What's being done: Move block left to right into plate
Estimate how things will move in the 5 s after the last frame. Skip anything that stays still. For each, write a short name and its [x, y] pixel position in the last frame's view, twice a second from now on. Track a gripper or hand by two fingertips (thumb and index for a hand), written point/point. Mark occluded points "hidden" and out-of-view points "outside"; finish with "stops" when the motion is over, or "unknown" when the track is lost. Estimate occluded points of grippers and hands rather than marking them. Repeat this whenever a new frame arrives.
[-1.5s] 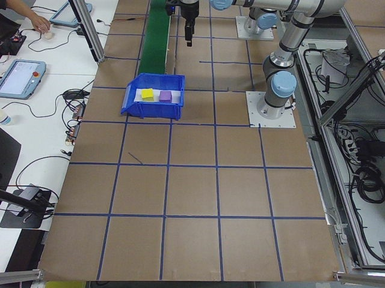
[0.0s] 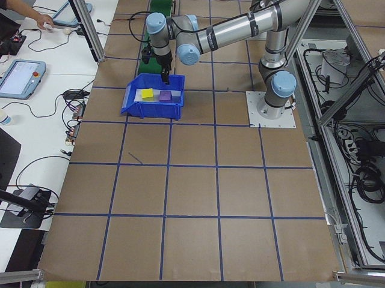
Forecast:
purple block: [165, 97] [165, 97] [165, 97] [165, 97] [163, 83] [160, 69] [157, 58] [154, 61] [153, 60] [154, 58] [155, 56]
black robot gripper: [167, 85]/[167, 80] [165, 90]/[166, 85] [164, 96]/[165, 90] [163, 102]/[164, 96] [160, 88]/[161, 83] [157, 74]/[158, 68] [155, 62]/[155, 57] [151, 65]/[152, 60] [150, 67]/[151, 62] [150, 69]/[150, 64] [149, 71]/[150, 67]
human hand: [53, 26]/[45, 29] [53, 27]/[45, 31] [54, 28]/[45, 32] [54, 28]/[46, 33] [52, 29]/[47, 34] [51, 29]/[47, 36] [49, 28]/[49, 35] [50, 20]/[54, 24] [48, 19]/[50, 23] [45, 20]/[45, 24] [42, 22]/[39, 26]

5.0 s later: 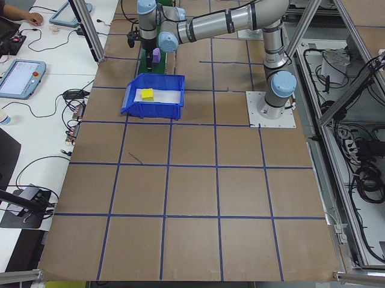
purple block: [155, 56] hidden hidden [155, 44] [156, 41] [156, 39] hidden hidden hidden hidden hidden
yellow block: [147, 95] [147, 95] [147, 95] [148, 91] [149, 77] [150, 63] [152, 58] [153, 59] [154, 60] [155, 61] [155, 57]
black robot gripper: [149, 71]/[150, 66] [145, 94]/[146, 88] [146, 98]/[146, 93] [147, 96]/[147, 91] [148, 81]/[149, 76] [149, 66]/[150, 61] [151, 62]/[152, 57] [152, 63]/[152, 58] [152, 64]/[153, 59] [153, 64]/[153, 59] [158, 59]/[158, 55]

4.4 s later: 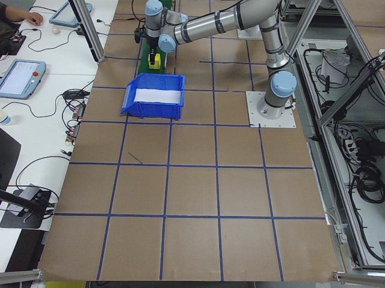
purple block: hidden hidden hidden [159, 18] [160, 15] [160, 12] [161, 9] [161, 8] hidden hidden hidden
yellow block: [155, 61] [155, 58] [155, 54] [156, 50] [156, 46] [157, 43] [157, 39] [158, 36] [158, 33] [159, 30] [159, 27]
black robot gripper: [152, 65]/[153, 60] [157, 60]/[157, 55] [169, 54]/[169, 50] [187, 47]/[187, 43] [184, 44]/[184, 40] [181, 42]/[181, 39] [180, 45]/[180, 41] stops

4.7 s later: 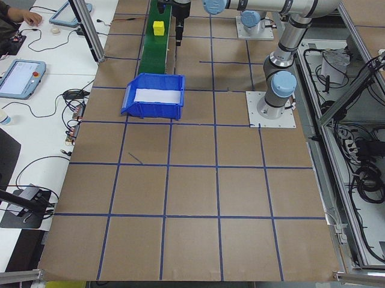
yellow block: [159, 28] [159, 25] [160, 22] [160, 20] [160, 17] [161, 14] [161, 11] [161, 9] [162, 7] hidden hidden

